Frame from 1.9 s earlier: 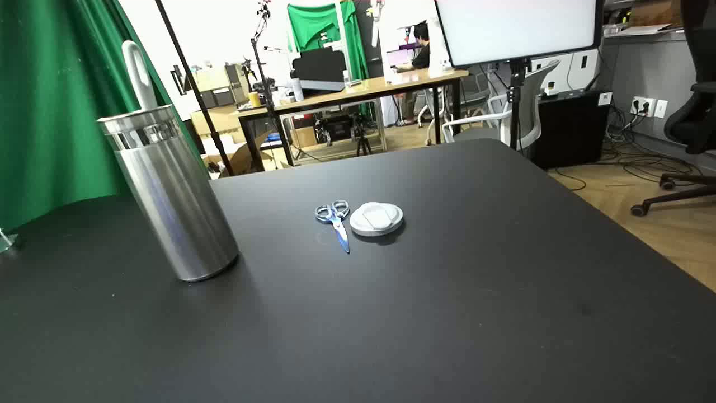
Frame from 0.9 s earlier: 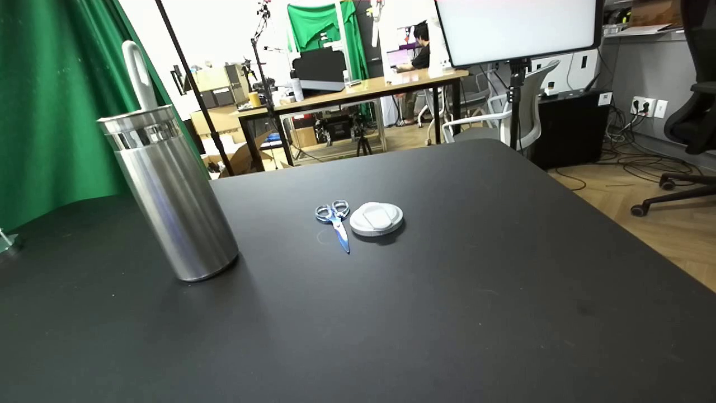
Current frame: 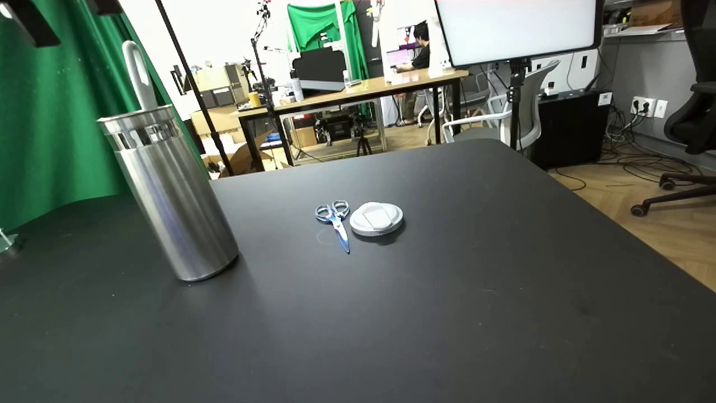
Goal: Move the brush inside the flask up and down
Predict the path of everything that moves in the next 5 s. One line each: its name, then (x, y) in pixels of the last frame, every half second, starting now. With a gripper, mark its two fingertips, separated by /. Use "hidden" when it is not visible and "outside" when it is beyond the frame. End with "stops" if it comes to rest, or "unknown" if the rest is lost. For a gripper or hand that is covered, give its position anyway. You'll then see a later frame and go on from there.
white bottle brush: (166, 152) (166, 152) (166, 152) (163, 150) (161, 110) (158, 102) (148, 122) (130, 162) (131, 114) (132, 99) (134, 133)
stainless steel flask: (171, 194) (171, 194) (171, 194) (171, 194) (172, 196) (179, 195) (170, 197) (146, 203) (160, 199) (169, 197) (163, 199)
black robot gripper: (49, 45)/(111, 13) (103, 64)/(155, 49) (125, 77)/(156, 72) (120, 71)/(136, 69) (110, 11)/(126, 8) (101, 4)/(118, 3) (88, 31)/(106, 30) (71, 84)/(90, 81) (67, 34)/(85, 32) (63, 10)/(81, 8) (71, 42)/(90, 39)

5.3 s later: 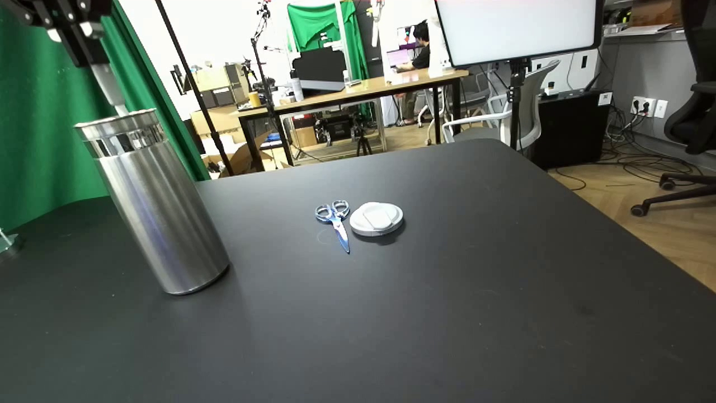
white bottle brush: (135, 148) (143, 131) (148, 126) (144, 158) (145, 124) (144, 113) (137, 169) (137, 123) (138, 110) (140, 144) (141, 140)
stainless steel flask: (156, 201) (167, 198) (181, 193) (166, 198) (174, 195) (175, 194) (156, 201) (159, 199) (167, 196) (165, 196) (158, 199)
black robot gripper: (83, 66)/(102, 63) (78, 47)/(97, 44) (70, 43)/(90, 40) (81, 77)/(101, 75) (78, 34)/(98, 33) (76, 20)/(95, 19) (79, 92)/(99, 89) (74, 32)/(94, 31) (68, 12)/(87, 11) (75, 58)/(95, 54) (83, 54)/(103, 50)

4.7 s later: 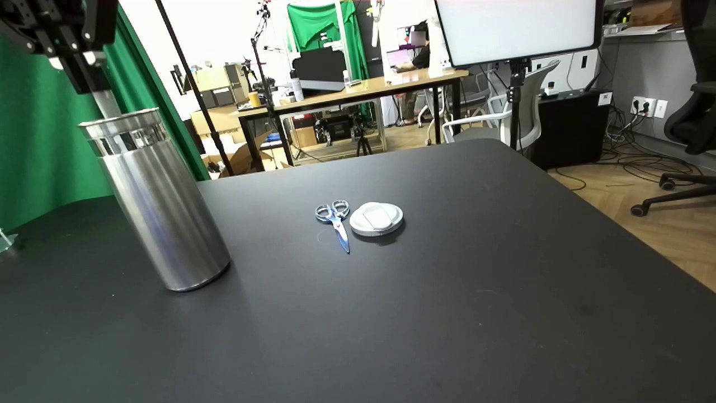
white bottle brush: (140, 169) (142, 116) (138, 124) (134, 138) (131, 150) (132, 157) (133, 164) (136, 162) (143, 142) (150, 122) (153, 110)
stainless steel flask: (158, 199) (158, 199) (152, 201) (146, 203) (143, 203) (144, 202) (146, 201) (151, 199) (163, 194) (174, 190) (180, 188)
black robot gripper: (84, 93)/(104, 90) (82, 20)/(102, 16) (82, 32)/(102, 29) (82, 51)/(103, 48) (83, 67)/(103, 64) (84, 77)/(104, 74) (84, 86)/(105, 83) (84, 84)/(104, 82) (83, 61)/(102, 58) (81, 38)/(100, 35) (81, 23)/(100, 21)

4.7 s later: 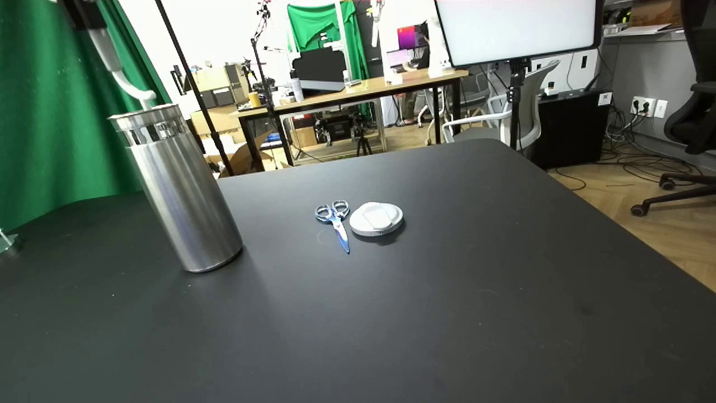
white bottle brush: (152, 115) (154, 108) (156, 101) (158, 95) (160, 111) (162, 128) (166, 130) (174, 98) (172, 132) (175, 163) (181, 157)
stainless steel flask: (178, 188) (181, 187) (185, 187) (188, 186) (186, 187) (185, 188) (188, 188) (204, 184) (203, 187) (193, 192) (199, 189)
black robot gripper: (81, 30)/(100, 27) (81, 20)/(100, 18) (81, 10)/(100, 9) (81, 2)/(100, 1) (89, 24)/(108, 23) (97, 47)/(115, 45) (100, 50)/(118, 47) (92, 3)/(110, 3) (108, 55)/(126, 51) (124, 91)/(142, 86) (123, 79)/(144, 73)

